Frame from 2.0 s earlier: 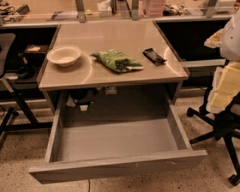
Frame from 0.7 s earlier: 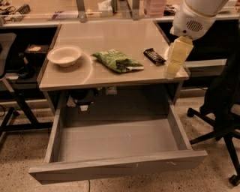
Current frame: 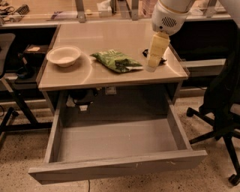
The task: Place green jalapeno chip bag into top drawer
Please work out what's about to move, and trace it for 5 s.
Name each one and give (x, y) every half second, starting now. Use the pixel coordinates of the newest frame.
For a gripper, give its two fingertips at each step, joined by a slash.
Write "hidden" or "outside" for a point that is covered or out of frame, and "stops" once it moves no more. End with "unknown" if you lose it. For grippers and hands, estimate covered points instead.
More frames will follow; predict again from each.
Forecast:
robot gripper: (150, 70)/(155, 30) (140, 68)/(146, 30) (129, 62)/(135, 29) (119, 59)/(125, 30) (114, 64)/(121, 36) (111, 66)/(118, 39) (109, 68)/(117, 43) (109, 68)/(116, 46) (108, 68)/(115, 50) (108, 68)/(115, 53) (110, 65)/(114, 56)

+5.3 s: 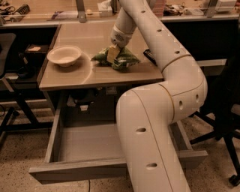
green jalapeno chip bag: (116, 58) (117, 53) (119, 51) (121, 53) (124, 55) (123, 72) (123, 84) (123, 100) (123, 119) (122, 126) (117, 132)
robot gripper: (111, 64)/(113, 59) (111, 57)/(114, 52) (113, 54)/(116, 49) (115, 56)/(118, 51) (117, 58)/(119, 52) (115, 74)/(117, 69) (115, 86)/(117, 80) (115, 101)/(118, 96) (116, 120)/(119, 114) (115, 127)/(117, 121) (110, 132)/(113, 127)

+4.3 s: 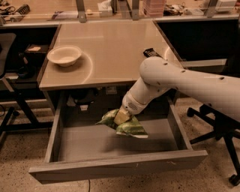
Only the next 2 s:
green jalapeno chip bag: (123, 124) (119, 130) (117, 132) stops
robot gripper: (116, 125)/(119, 120) (111, 131)/(114, 125) (109, 133)/(113, 126) (108, 134)/(113, 125) (106, 135)/(114, 123)

